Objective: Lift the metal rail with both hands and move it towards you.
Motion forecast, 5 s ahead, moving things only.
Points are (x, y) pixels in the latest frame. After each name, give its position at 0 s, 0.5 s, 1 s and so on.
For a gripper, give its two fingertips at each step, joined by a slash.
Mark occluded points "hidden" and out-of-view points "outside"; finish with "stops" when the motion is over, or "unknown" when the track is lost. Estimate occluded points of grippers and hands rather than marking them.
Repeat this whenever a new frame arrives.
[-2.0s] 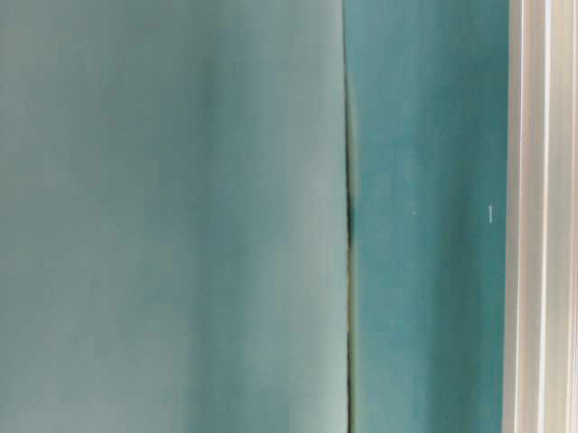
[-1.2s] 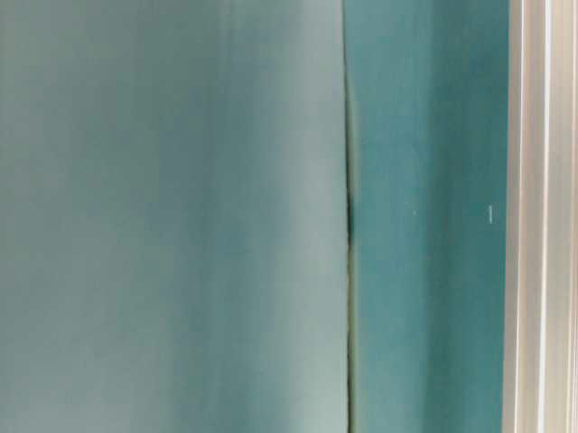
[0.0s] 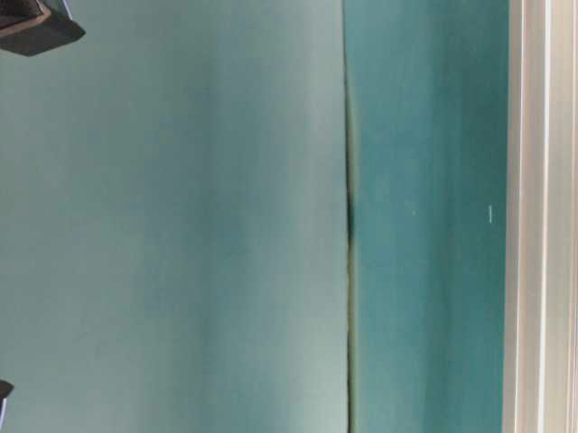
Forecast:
silver aluminium rail: (564, 216) (564, 216) (564, 216) (564, 216) (564, 216) (564, 216) (564, 216) (564, 216) (555, 217) (517, 218) hidden

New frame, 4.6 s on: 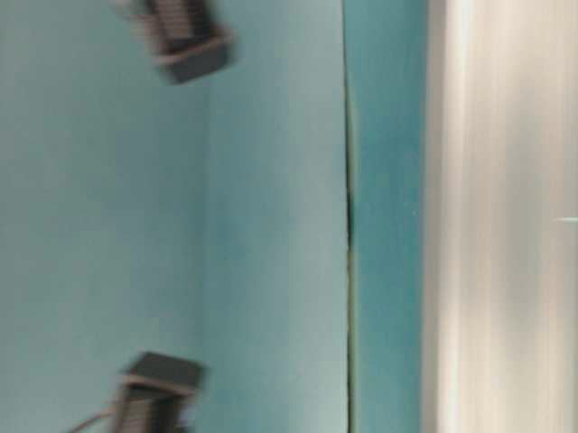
silver aluminium rail: (510, 218) hidden hidden hidden hidden hidden (227, 202) (325, 209) (450, 217) (496, 221) (502, 216)
left gripper: outside outside outside outside outside outside outside outside (448, 431)/(470, 431) (491, 431)/(514, 431) (497, 423)/(519, 431)

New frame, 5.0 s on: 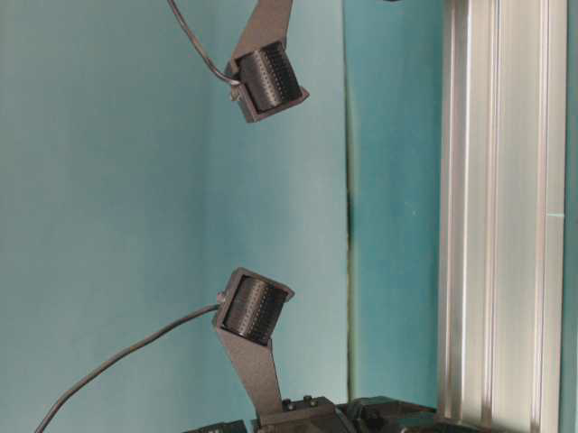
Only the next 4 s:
silver aluminium rail: (502, 216) (509, 217) (513, 219) stops
left gripper: (497, 423)/(519, 431) (502, 429)/(525, 431) (506, 431)/(528, 431) (506, 431)/(528, 431) (506, 431)/(528, 431) (506, 431)/(528, 431) (506, 431)/(528, 431) (499, 410)/(553, 431) (437, 410)/(485, 431)
right gripper: outside outside outside outside outside outside outside (501, 0)/(546, 0) (454, 29)/(502, 11)

